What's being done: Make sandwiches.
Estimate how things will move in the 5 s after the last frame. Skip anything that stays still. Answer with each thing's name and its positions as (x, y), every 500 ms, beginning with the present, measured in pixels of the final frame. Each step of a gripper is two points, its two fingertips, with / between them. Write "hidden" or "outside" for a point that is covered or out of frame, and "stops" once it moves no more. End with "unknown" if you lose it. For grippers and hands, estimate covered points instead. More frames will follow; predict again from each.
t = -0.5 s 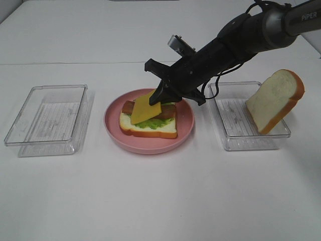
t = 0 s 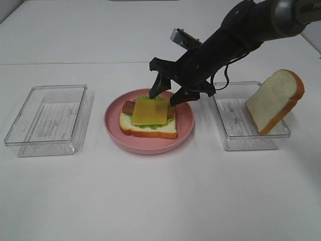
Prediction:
white bread slice: (275, 101) (275, 101) (275, 101) (274, 102) (273, 103) (272, 103) (270, 96) (254, 52) (200, 64) (147, 80) (147, 89)
black robot gripper: (151, 98)/(172, 105) (209, 75)/(245, 81) (267, 52)/(318, 56) (269, 68)/(306, 71) (271, 85)/(293, 86) (272, 96)/(284, 95) (269, 89)/(280, 90) (254, 43)/(263, 49) (202, 56)/(209, 63) (150, 72)/(157, 80) (150, 82)/(156, 90)

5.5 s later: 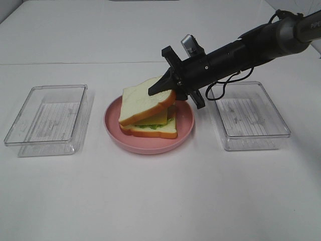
white bread slice: (146, 101) (147, 104) (150, 107) (151, 110) stops
black robot gripper: (149, 93)/(156, 101) (150, 97)/(157, 104) (150, 99)/(164, 109) (153, 100)/(173, 111) (164, 93)/(189, 101) (187, 71)/(223, 77) (202, 58)/(243, 63) outside outside outside outside

